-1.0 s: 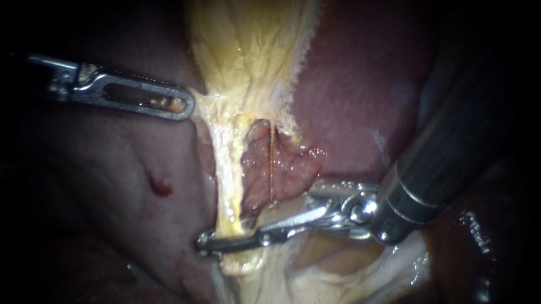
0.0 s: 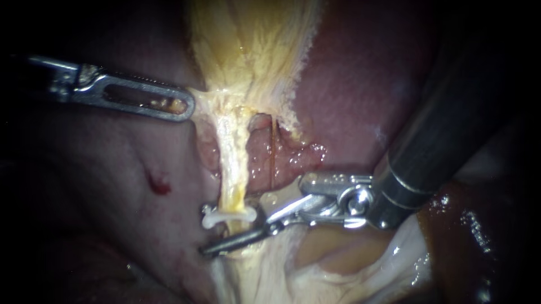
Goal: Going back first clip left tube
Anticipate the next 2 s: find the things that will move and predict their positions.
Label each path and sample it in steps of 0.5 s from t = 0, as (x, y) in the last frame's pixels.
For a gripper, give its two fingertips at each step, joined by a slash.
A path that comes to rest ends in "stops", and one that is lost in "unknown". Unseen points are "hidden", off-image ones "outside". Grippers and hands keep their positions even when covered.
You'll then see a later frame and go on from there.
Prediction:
white surgical clip: (229, 217) (239, 217) (239, 214) (242, 215) (247, 216)
pale yellow duct: (234, 176) (238, 176) (239, 176) (243, 177) (250, 179)
left gripper: (194, 105)/(193, 108) (194, 105)/(193, 108) (194, 105)/(192, 108) (200, 111)/(198, 115) (225, 126)/(224, 129)
right gripper: (204, 209)/(203, 252) (220, 195)/(221, 240) (277, 170)/(281, 220) (308, 146)/(313, 199) (320, 137)/(326, 191)

